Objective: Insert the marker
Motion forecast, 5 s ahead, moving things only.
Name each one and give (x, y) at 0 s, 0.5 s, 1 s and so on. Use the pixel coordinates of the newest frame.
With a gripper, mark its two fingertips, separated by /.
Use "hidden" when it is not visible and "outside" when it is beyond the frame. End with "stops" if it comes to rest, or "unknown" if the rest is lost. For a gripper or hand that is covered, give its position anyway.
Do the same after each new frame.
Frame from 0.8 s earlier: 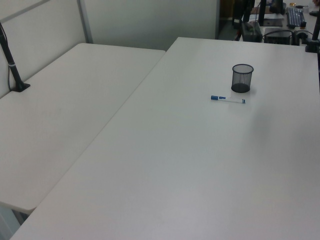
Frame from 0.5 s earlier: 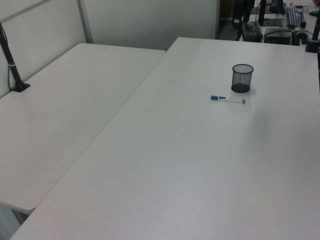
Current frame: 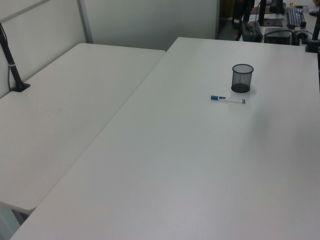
blue and white marker: (228, 100) (228, 100) (228, 100) (228, 100) (228, 100) (228, 101) (225, 90) (223, 69) (238, 44) (242, 46) (237, 55)
gripper: (245, 22)/(237, 29) (244, 23)/(239, 31) (234, 46)/(231, 56) (223, 72)/(218, 84) (219, 89)/(214, 98) (214, 96)/(212, 99) (213, 95)/(211, 97) (210, 62)/(208, 64) (225, 30)/(223, 31) (230, 36)/(228, 38) (228, 44)/(226, 45)

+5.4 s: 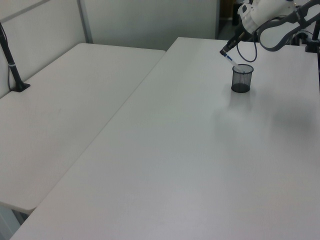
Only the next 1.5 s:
blue and white marker: (234, 62) (240, 72) (241, 74) (241, 74)
gripper: (223, 52)/(222, 53) (226, 49)/(220, 54) (231, 35)/(221, 42) (239, 21)/(229, 28)

